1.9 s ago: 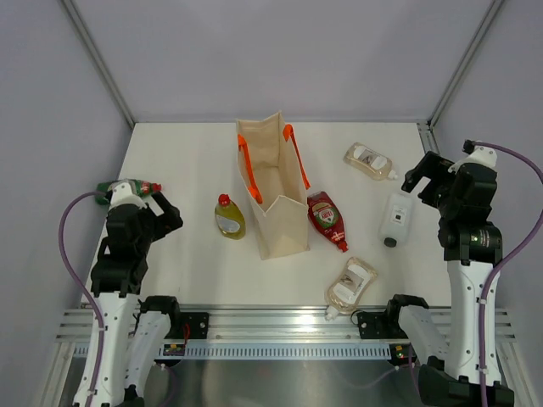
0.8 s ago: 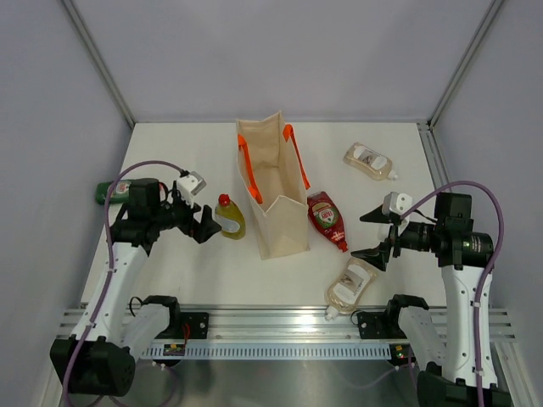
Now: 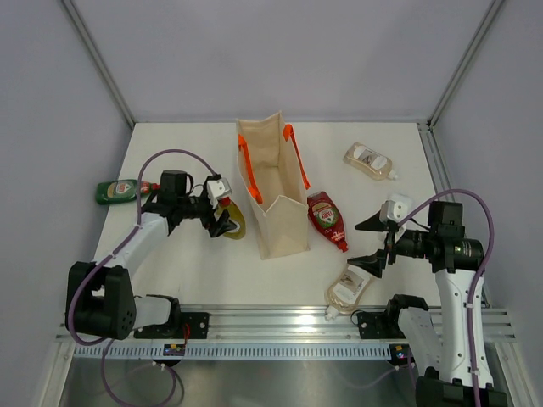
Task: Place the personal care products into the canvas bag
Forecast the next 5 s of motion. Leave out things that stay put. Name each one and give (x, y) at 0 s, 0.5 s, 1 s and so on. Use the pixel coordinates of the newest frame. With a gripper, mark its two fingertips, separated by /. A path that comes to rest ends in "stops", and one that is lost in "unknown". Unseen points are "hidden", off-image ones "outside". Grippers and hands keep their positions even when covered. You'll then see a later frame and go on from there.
yellow dish soap bottle: (230, 218) (231, 217) (223, 215) (214, 202) (205, 190) (201, 161) (231, 152) (262, 174) (273, 202) stops
robot's left gripper: (227, 202)/(237, 225) (232, 204)/(238, 218) (222, 203)/(232, 213) (209, 194)/(218, 192) (199, 182)/(200, 175) (187, 150)/(181, 142) (234, 114)/(233, 106) (263, 148)/(273, 144) (254, 139)/(276, 142) (186, 171)/(217, 177) (178, 216)/(206, 216)
robot's right gripper: (348, 259)/(355, 227) (347, 260)/(354, 228) (347, 259)/(354, 227) (346, 259)/(355, 228) (346, 259)/(355, 228) (346, 259)/(355, 228) (346, 260)/(355, 229) (347, 252)/(360, 224) (348, 222)/(367, 209) (332, 224)/(355, 213) (314, 215)/(336, 209)

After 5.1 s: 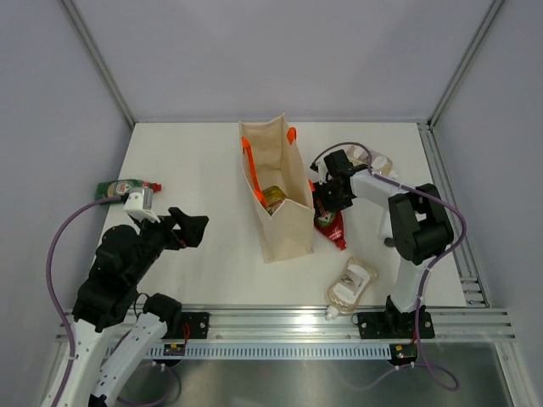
red dish soap bottle: (327, 218) (340, 215) (350, 199) (339, 187) (313, 191) (287, 195) (279, 200) stops
green dish soap bottle: (126, 191) (126, 191) (126, 191) (126, 191) (126, 191) (126, 191) (126, 191) (126, 191) (126, 192) (134, 193) (185, 194)
robot's left gripper: (179, 217)/(206, 216) (180, 221)/(207, 219) (184, 224)/(209, 221) (185, 225)/(210, 220) (185, 225)/(208, 218) (180, 225)/(201, 209) (157, 218)/(166, 189) (150, 218)/(151, 191) (137, 205)/(139, 180) (144, 207)/(150, 193) (195, 216)/(208, 205)
robot's right gripper: (312, 219)/(333, 212) (324, 214)/(332, 212) (344, 198)/(348, 201) (355, 134)/(360, 136) (279, 132)/(286, 133) (271, 161)/(287, 154) (279, 162)/(295, 138) (333, 219)/(344, 194) (339, 230)/(347, 207) (347, 223)/(356, 202) (353, 221)/(364, 201)

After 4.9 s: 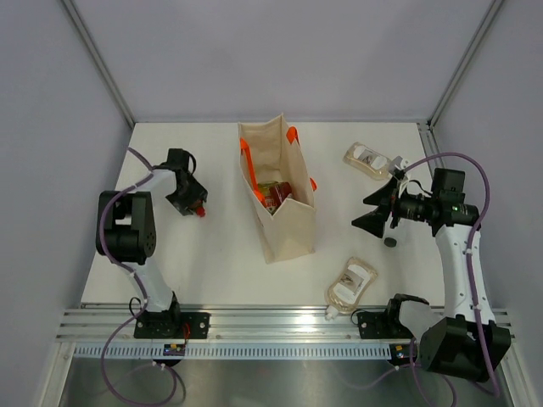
green dish soap bottle: (184, 192) (189, 197) (183, 193) (180, 190) (181, 190) (182, 189) (183, 189) (202, 192) (212, 193) (217, 188) (217, 187)
robot's left gripper: (191, 212)/(203, 201) (183, 218)/(205, 203) (174, 208)/(198, 197) (168, 201)/(193, 193) (162, 187)/(188, 180) (165, 190)/(189, 182) (174, 194)/(193, 187) (195, 200)/(209, 192) (212, 200)/(218, 191) (211, 191)/(222, 188) (206, 193)/(223, 193)

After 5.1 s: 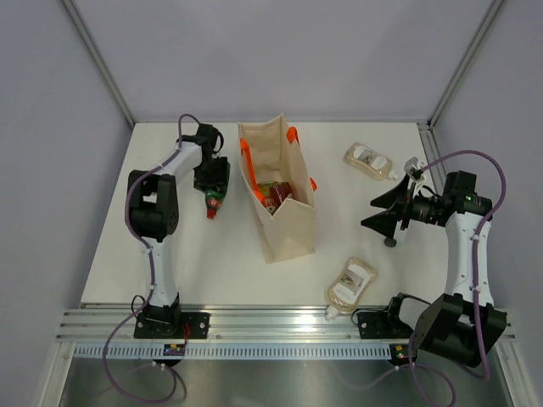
green dish soap bottle: (216, 188) (206, 192) (204, 189) (202, 181) (198, 158) (223, 152) (260, 155) (268, 170) (267, 184) stops
robot's left gripper: (208, 193)/(223, 192) (207, 202)/(214, 194) (207, 196)/(210, 189) (205, 190)/(206, 183) (199, 164)/(198, 157) (228, 147)/(228, 140) (260, 167)/(264, 161) (260, 159)/(273, 149) (228, 157)/(253, 156) (188, 216)/(217, 215) (187, 220)/(216, 219)
robot's right gripper: (362, 221)/(371, 202) (364, 221)/(372, 202) (364, 220)/(372, 202) (364, 221)/(372, 203) (364, 221)/(372, 203) (364, 221)/(372, 202) (364, 221)/(371, 202) (364, 220)/(372, 202) (369, 209)/(388, 193) (366, 173)/(384, 156) (360, 175)/(375, 156)

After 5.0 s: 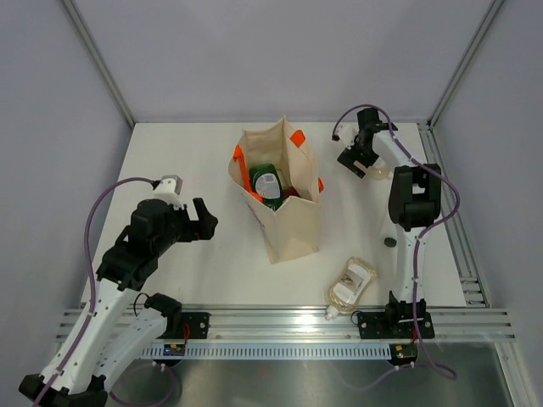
clear amber soap bottle: (370, 162) (372, 161) (383, 155) (388, 161) (384, 162) (379, 164) (370, 173) (363, 166) (350, 156) (344, 157) (342, 162)
robot's right gripper: (360, 176)/(374, 157) (369, 169)/(380, 152) (379, 159)/(389, 154) (382, 160)/(394, 159) (376, 162)/(392, 162) (374, 161)/(385, 168) (376, 173)/(380, 182) (365, 165)/(371, 174) (350, 150)/(360, 151) (340, 154)/(351, 151) (336, 163)/(352, 157)

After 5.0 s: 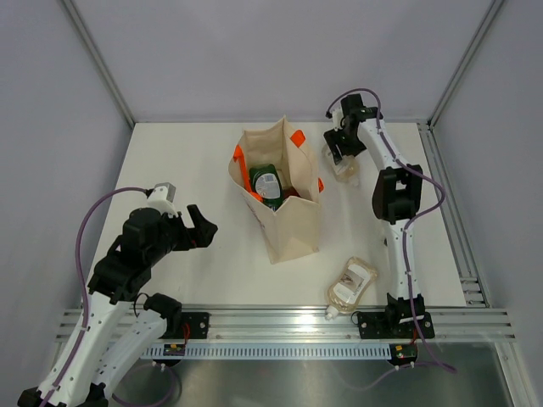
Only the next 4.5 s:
clear amber soap bottle: (342, 163) (339, 164) (338, 172) (347, 175) (362, 162) (336, 139) (268, 153) (272, 189) (276, 197) (283, 192)
robot's left gripper: (188, 229)/(216, 226) (187, 228)/(215, 226) (186, 227)/(214, 226) (182, 227)/(211, 226) (183, 227)/(211, 226) (187, 225)/(214, 224) (188, 228)/(215, 226) (199, 229)/(224, 230) (219, 238)/(238, 245) (222, 246)/(241, 253)
robot's right gripper: (336, 164)/(352, 158) (333, 170)/(348, 161) (332, 183)/(347, 172) (331, 189)/(343, 183) (356, 184)/(364, 190) (330, 130)/(338, 130) (264, 169)/(273, 163) (273, 191)/(287, 173) (332, 150)/(355, 137) (394, 211)/(421, 223)

